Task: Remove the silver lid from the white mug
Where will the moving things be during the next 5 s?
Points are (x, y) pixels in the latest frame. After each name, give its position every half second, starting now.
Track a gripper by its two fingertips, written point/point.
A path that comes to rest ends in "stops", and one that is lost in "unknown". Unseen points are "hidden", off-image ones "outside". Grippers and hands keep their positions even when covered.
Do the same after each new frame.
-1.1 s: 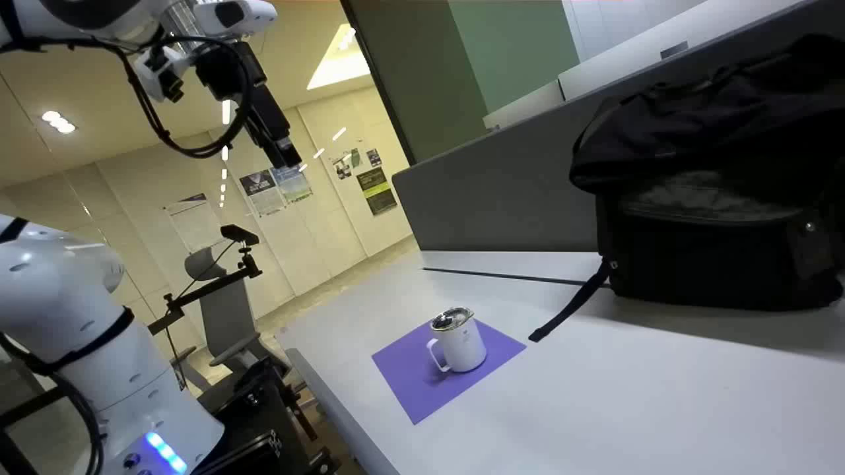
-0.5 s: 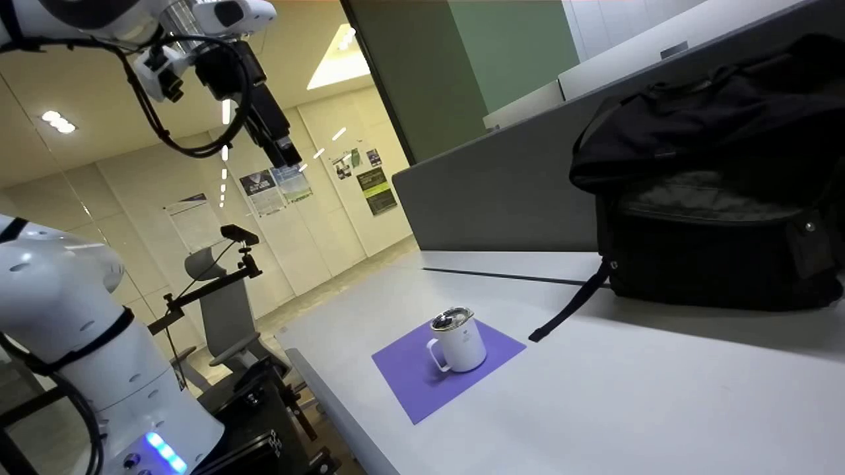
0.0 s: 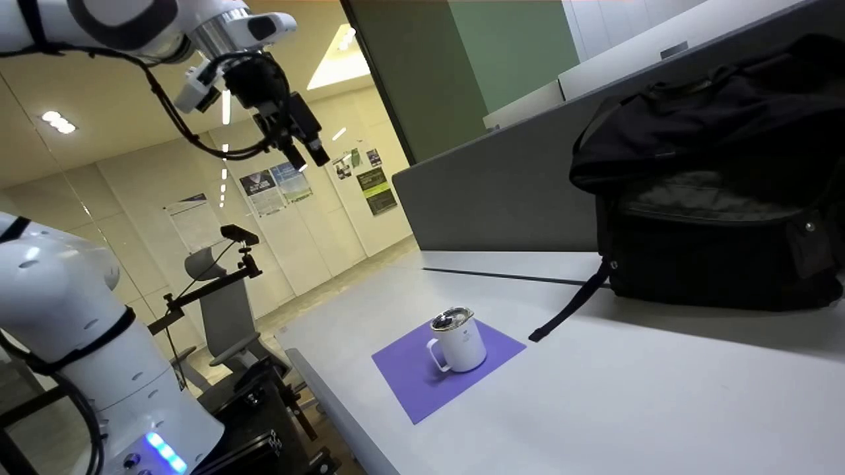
gripper: (323, 163)/(302, 167) (363, 205)/(343, 208) (375, 250)/(371, 251) (396, 262)/(396, 263) (399, 268)/(399, 268) (402, 269)/(401, 270) (429, 287)/(428, 287) (443, 306)/(443, 306) (444, 316)/(444, 316) stops

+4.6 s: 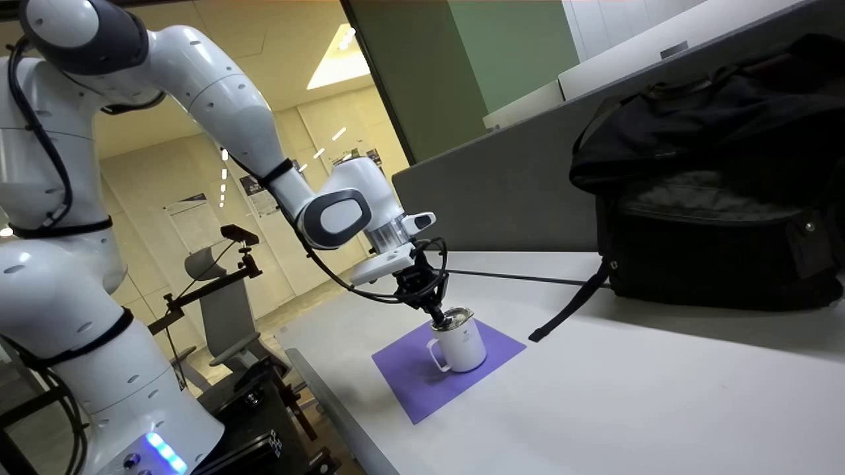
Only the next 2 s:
gripper: (442, 320)/(441, 320) (445, 321)/(444, 321) (448, 318)/(448, 318) (442, 270)/(442, 270) (441, 247)/(426, 251)

